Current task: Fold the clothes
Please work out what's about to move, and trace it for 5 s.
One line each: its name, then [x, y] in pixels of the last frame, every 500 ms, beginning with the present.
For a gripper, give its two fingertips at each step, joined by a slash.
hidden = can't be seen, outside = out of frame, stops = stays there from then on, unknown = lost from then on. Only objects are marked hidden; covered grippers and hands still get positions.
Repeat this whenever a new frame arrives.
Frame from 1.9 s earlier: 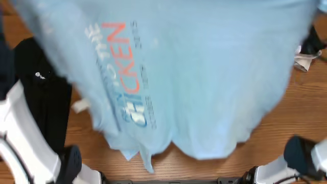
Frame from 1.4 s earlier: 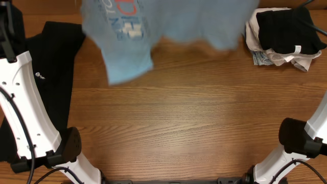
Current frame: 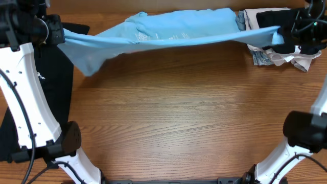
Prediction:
light blue t-shirt: [166, 33] [171, 57] [175, 75] [178, 89] [177, 85] stops
robot's left gripper: [55, 36]/[55, 36] [59, 81]/[59, 80] [74, 123]/[75, 123] [75, 120]/[76, 119] [81, 96]/[81, 95] [105, 79]/[105, 79] [107, 74]/[107, 74] [99, 72]/[118, 67] [84, 81]/[111, 73] [90, 73]/[115, 67] [102, 75]/[125, 75]
robot's right gripper: [279, 33]/[279, 33] [282, 61]/[282, 62] [282, 121]/[282, 121] [280, 119]/[280, 119] [280, 107]/[280, 108] [262, 94]/[262, 94] [258, 88]/[259, 88] [254, 79]/[264, 86] [264, 74]/[276, 82] [266, 76]/[279, 84] [266, 75]/[280, 84]

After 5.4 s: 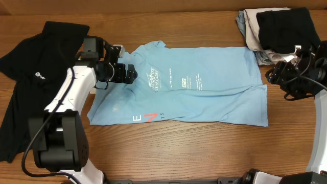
robot's left gripper: [115, 74]/[136, 75] [92, 85]/[114, 78] [119, 74]/[136, 78] [120, 83]/[137, 87] [118, 82]/[133, 82] [100, 94]/[112, 91] [81, 106]/[98, 101] [83, 120]/[98, 113] [91, 126]/[99, 122] [90, 121]/[91, 121] [82, 116]/[82, 116]
robot's right gripper: [265, 75]/[280, 84] [265, 75]/[280, 84] [265, 75]/[280, 84] [265, 75]/[280, 84] [265, 75]/[281, 84] [265, 80]/[278, 88] [261, 97]/[275, 108] [250, 105]/[263, 115] [250, 105]/[262, 114] [251, 109]/[262, 118] [244, 123]/[251, 130]

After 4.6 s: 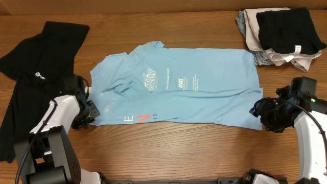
light blue t-shirt: [175, 86] [172, 87] [172, 88] [172, 90] [171, 93] [169, 96] stops
robot's left gripper: [87, 122]/[87, 122] [82, 116]/[82, 116] [82, 116]/[82, 116] [81, 117]/[81, 117] [71, 114]/[71, 114] [73, 119]/[74, 119] [65, 124]/[86, 115] [67, 95]/[92, 86] [101, 31]/[125, 37] [138, 33]/[157, 43] [140, 37]/[154, 45]
robot's right gripper: [250, 112]/[260, 121] [244, 126]/[251, 132] [250, 127]/[254, 131] [253, 134]/[253, 134] [259, 136]/[259, 136] [259, 134]/[259, 134] [260, 131]/[263, 135] [264, 96]/[279, 112] [250, 69]/[268, 76] [251, 73]/[269, 80] [251, 73]/[269, 81]

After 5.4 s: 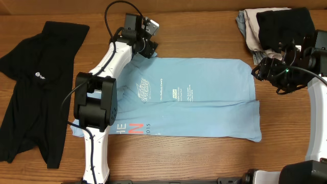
light blue t-shirt: [167, 98] [167, 98] [166, 97] [162, 93] [160, 92] [161, 95] stops
robot's left gripper: [142, 40]/[154, 47] [146, 46]/[157, 53] [150, 49]/[150, 49] [126, 32]/[127, 32] [132, 46]/[132, 46] [129, 63]/[129, 63] [130, 70]/[131, 70] [131, 70]/[131, 70] [131, 70]/[131, 70] [129, 69]/[129, 69] [115, 68]/[115, 68]
robot's right gripper: [252, 73]/[269, 81] [252, 73]/[269, 81] [252, 73]/[269, 81] [253, 71]/[270, 78] [250, 65]/[266, 71] [231, 45]/[245, 47] [225, 47]/[237, 48] [218, 50]/[228, 51] [225, 50]/[233, 51] [229, 55]/[229, 55] [237, 48]/[237, 48]

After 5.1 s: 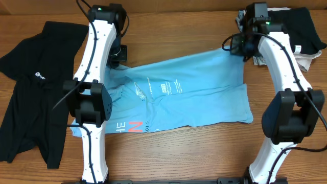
light blue t-shirt: [162, 95] [159, 100] [157, 103] stops
robot's left gripper: [113, 69]/[113, 69] [121, 72]/[121, 72] [121, 86]/[122, 86] [116, 83]/[127, 83] [129, 64]/[144, 69] [130, 67]/[142, 73] [131, 67]/[140, 71] [132, 70]/[139, 73] [133, 71]/[133, 71] [103, 52]/[104, 52] [104, 57]/[104, 57]
robot's right gripper: [238, 53]/[238, 53] [244, 69]/[244, 69] [242, 90]/[242, 90] [239, 86]/[251, 91] [238, 81]/[252, 87] [238, 80]/[252, 86] [238, 78]/[252, 83] [238, 77]/[252, 83] [238, 78]/[252, 84] [237, 79]/[252, 84] [234, 79]/[248, 85]

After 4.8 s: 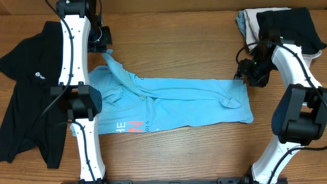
robot's left gripper: [106, 52]/[106, 52] [104, 81]/[104, 81] [102, 106]/[102, 106] [85, 101]/[106, 100] [65, 52]/[97, 47] [66, 49]/[99, 46] [70, 51]/[102, 48] [70, 51]/[102, 48] [70, 50]/[102, 47] stops
robot's right gripper: [234, 79]/[249, 84] [234, 79]/[248, 85] [234, 79]/[248, 85] [233, 79]/[249, 85] [240, 71]/[260, 78] [232, 91]/[254, 97] [233, 100]/[252, 104] [241, 102]/[245, 103] [260, 95]/[260, 96] [243, 80]/[244, 81] [189, 84]/[190, 84]

